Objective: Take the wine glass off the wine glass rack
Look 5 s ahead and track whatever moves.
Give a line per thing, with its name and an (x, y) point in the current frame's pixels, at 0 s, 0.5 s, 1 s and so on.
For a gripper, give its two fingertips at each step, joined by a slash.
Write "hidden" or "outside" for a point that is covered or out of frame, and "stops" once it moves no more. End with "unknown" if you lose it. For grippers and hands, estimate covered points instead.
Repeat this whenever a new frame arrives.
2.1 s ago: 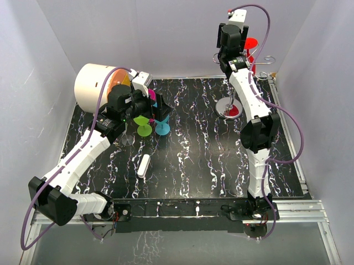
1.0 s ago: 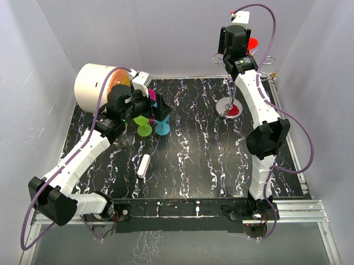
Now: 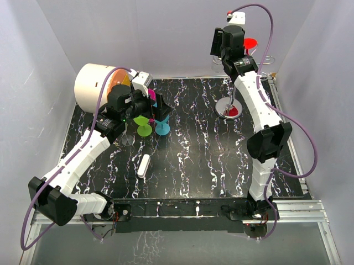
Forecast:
clear wine glass: (219, 62) (212, 59) (200, 67) (192, 87) (188, 108) (185, 119) (180, 124) (165, 129) (151, 134) (141, 137) (139, 136)
robot's left gripper: (155, 102)/(172, 108) (155, 102)/(172, 108) (155, 102)/(172, 108) (151, 110)/(168, 113) (165, 128)/(169, 119) (178, 129)/(177, 122) (180, 124)/(180, 122) (179, 127)/(179, 127) (158, 136)/(158, 135) (146, 138)/(147, 138) (143, 135)/(144, 135)
robot's right gripper: (217, 45)/(230, 46) (212, 42)/(224, 43) (202, 41)/(213, 44) (197, 69)/(206, 73) (196, 91)/(201, 96) (195, 102)/(198, 107) (197, 107)/(199, 112) (199, 108)/(203, 117) (205, 115)/(215, 122) (214, 112)/(230, 116) (221, 114)/(239, 117)

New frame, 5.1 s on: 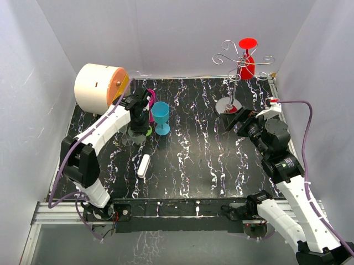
robot's left gripper: (143, 135)/(144, 135) (144, 137)/(146, 137) (140, 133)/(147, 133) (133, 96)/(151, 97) (133, 92)/(153, 99) (124, 94)/(147, 102) (127, 96)/(149, 104) stops
robot's right gripper: (222, 114)/(239, 117) (222, 113)/(240, 117) (223, 114)/(240, 118) (231, 113)/(251, 117) (248, 88)/(274, 93) (236, 56)/(260, 64) (257, 36)/(267, 48) (256, 35)/(260, 46) (255, 39)/(258, 48) (253, 42)/(255, 49) (253, 41)/(255, 48)

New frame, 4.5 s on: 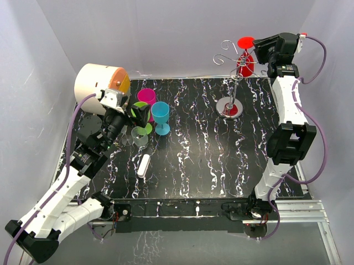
red wine glass: (246, 58) (245, 58) (245, 58) (245, 58) (246, 58) (246, 58) (247, 58) (248, 54) (250, 52) (254, 52) (251, 56)
robot's right gripper: (253, 42)/(255, 49) (253, 41)/(255, 48) (254, 39)/(256, 46) (251, 41)/(252, 47) (249, 44)/(251, 51) (249, 44)/(250, 50) (249, 45)/(249, 47) (251, 41)/(251, 42) (255, 40)/(255, 41) (257, 40)/(257, 41) (256, 43)/(256, 45)

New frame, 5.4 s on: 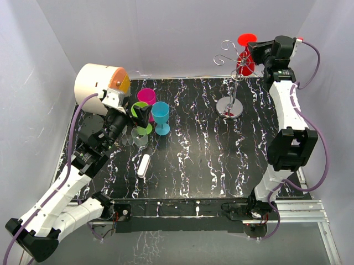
red wine glass: (246, 56) (237, 45) (221, 34) (208, 27) (213, 58) (204, 83) (196, 101) (195, 104) (193, 107) (188, 112) (180, 120)
robot's left gripper: (129, 97)/(151, 104) (129, 97)/(151, 104) (130, 97)/(152, 104) (131, 97)/(152, 105) (136, 99)/(157, 107) (147, 114)/(162, 115) (172, 110)/(175, 112) (176, 107)/(170, 110) (177, 111)/(171, 111) (170, 112)/(170, 112) (166, 119)/(165, 120)
robot's right gripper: (249, 43)/(249, 45) (241, 34)/(241, 35) (228, 23)/(228, 24) (216, 18)/(216, 19) (220, 61)/(220, 62) (218, 92)/(218, 92) (217, 102)/(216, 102) (219, 106)/(218, 106) (218, 104)/(217, 104) (218, 103)/(213, 104) (213, 107)/(210, 111)

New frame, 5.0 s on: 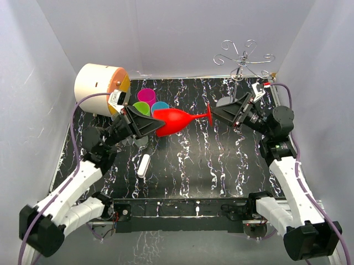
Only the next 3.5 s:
red wine glass: (179, 120) (163, 129) (159, 148) (157, 140) (157, 139) stops
robot's left gripper: (165, 121)/(165, 121) (161, 131)/(162, 131) (165, 143)/(166, 143) (163, 139)/(164, 139) (161, 137)/(167, 138) (152, 112)/(173, 115) (96, 87)/(120, 85) (75, 106)/(100, 103)
robot's right gripper: (211, 108)/(212, 113) (229, 112)/(247, 115) (230, 113)/(250, 116) (233, 114)/(253, 117) (233, 115)/(255, 116) (234, 113)/(257, 111) (243, 103)/(268, 101) (247, 99)/(272, 98)

